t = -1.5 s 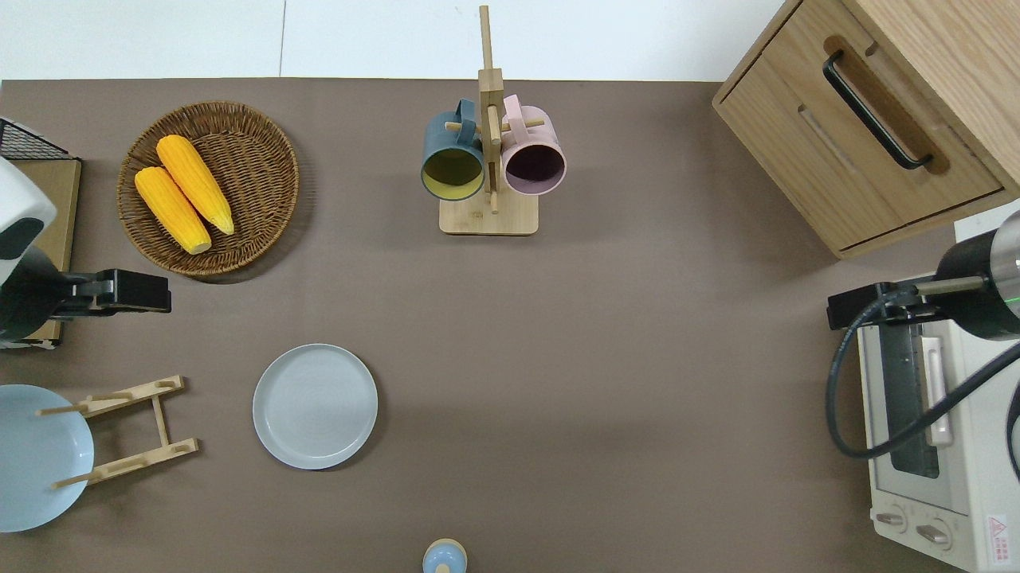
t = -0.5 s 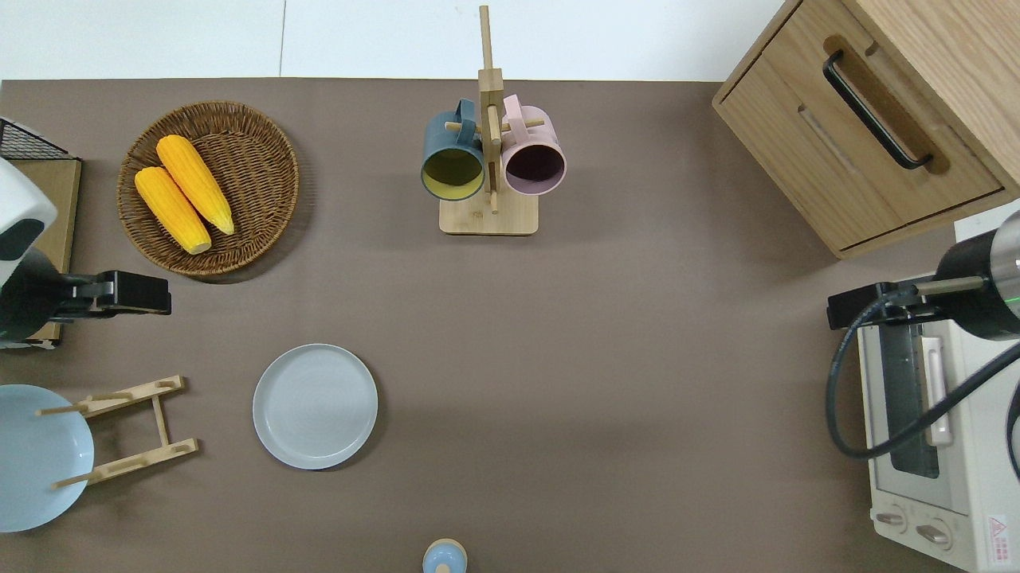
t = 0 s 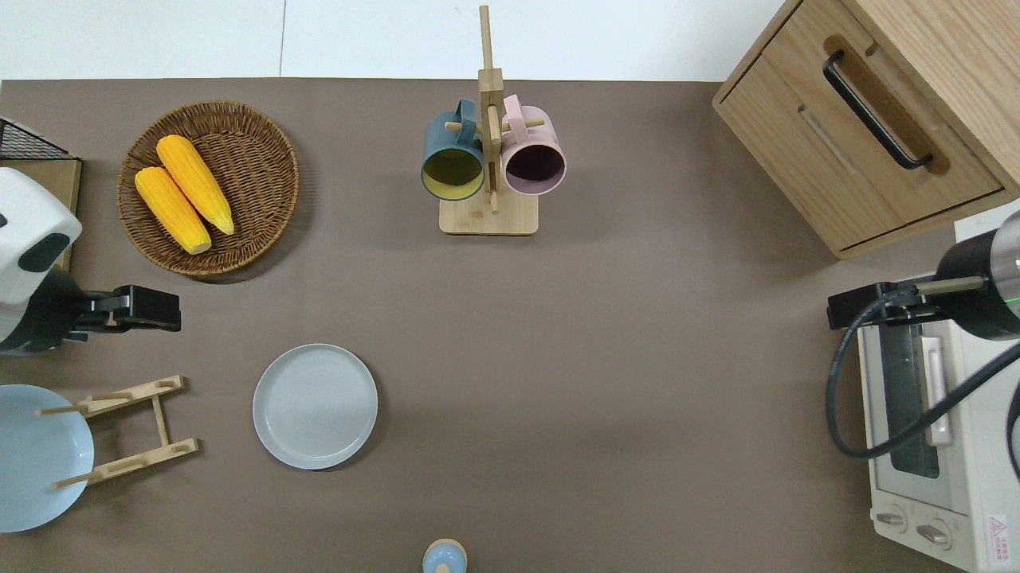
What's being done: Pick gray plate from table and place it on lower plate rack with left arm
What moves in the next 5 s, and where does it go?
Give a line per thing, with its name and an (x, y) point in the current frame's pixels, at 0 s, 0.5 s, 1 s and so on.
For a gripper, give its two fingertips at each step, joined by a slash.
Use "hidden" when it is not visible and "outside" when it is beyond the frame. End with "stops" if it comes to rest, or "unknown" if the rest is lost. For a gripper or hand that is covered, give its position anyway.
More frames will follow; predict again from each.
gray plate: (316, 406) (316, 406) (316, 406) (316, 406) (316, 406) (315, 406) (314, 404) (316, 402) (313, 398) (294, 385) (264, 390)
robot's left gripper: (176, 323)/(89, 333) (218, 352)/(144, 362) (251, 401)/(186, 411) (269, 410)/(208, 422) (282, 404)/(225, 418) (275, 406)/(244, 415) (263, 411)/(260, 412) (263, 411)/(260, 412) (254, 408)/(251, 409) (229, 395)/(226, 396) (199, 399)/(196, 399)

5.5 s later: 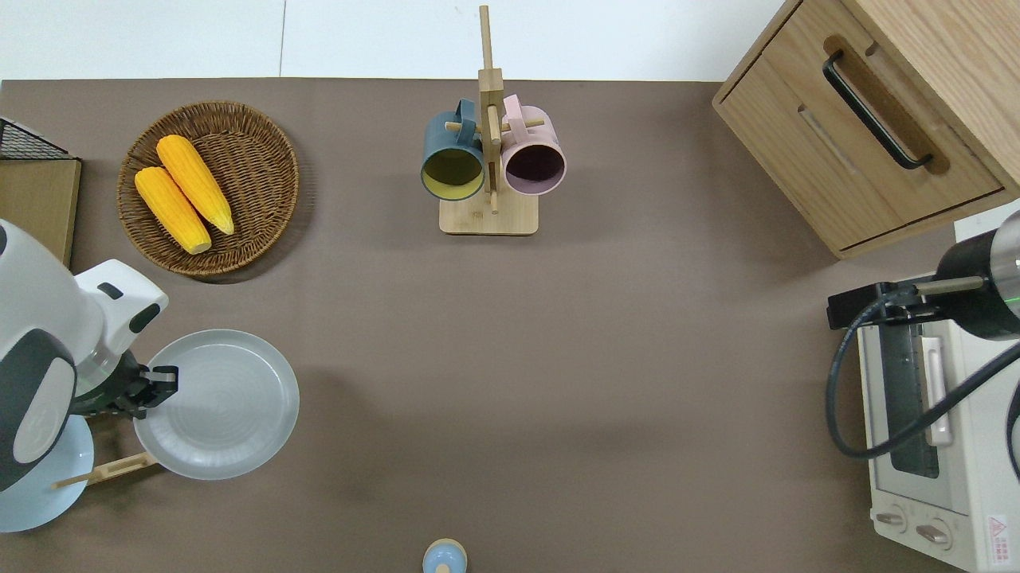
gray plate: (217, 404) (141, 410) (64, 419) (30, 427) (57, 430) (90, 424) (123, 419) (123, 421) (119, 425) stops
robot's left gripper: (138, 412)/(135, 412) (56, 416)/(52, 416) outside outside outside (15, 439)/(12, 440) (45, 436)/(41, 437) (52, 433)/(49, 433) (83, 422)/(34, 434) (104, 415)/(17, 429) (121, 410)/(21, 414)

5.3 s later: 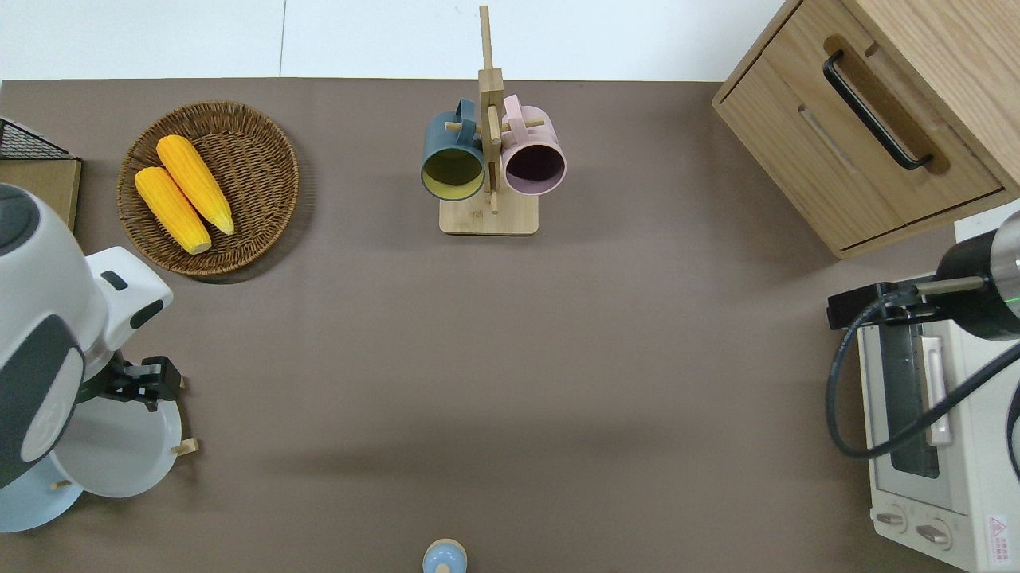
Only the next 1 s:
robot's left gripper: (152, 403)/(55, 408) (201, 381)/(113, 389) (179, 338)/(88, 345)

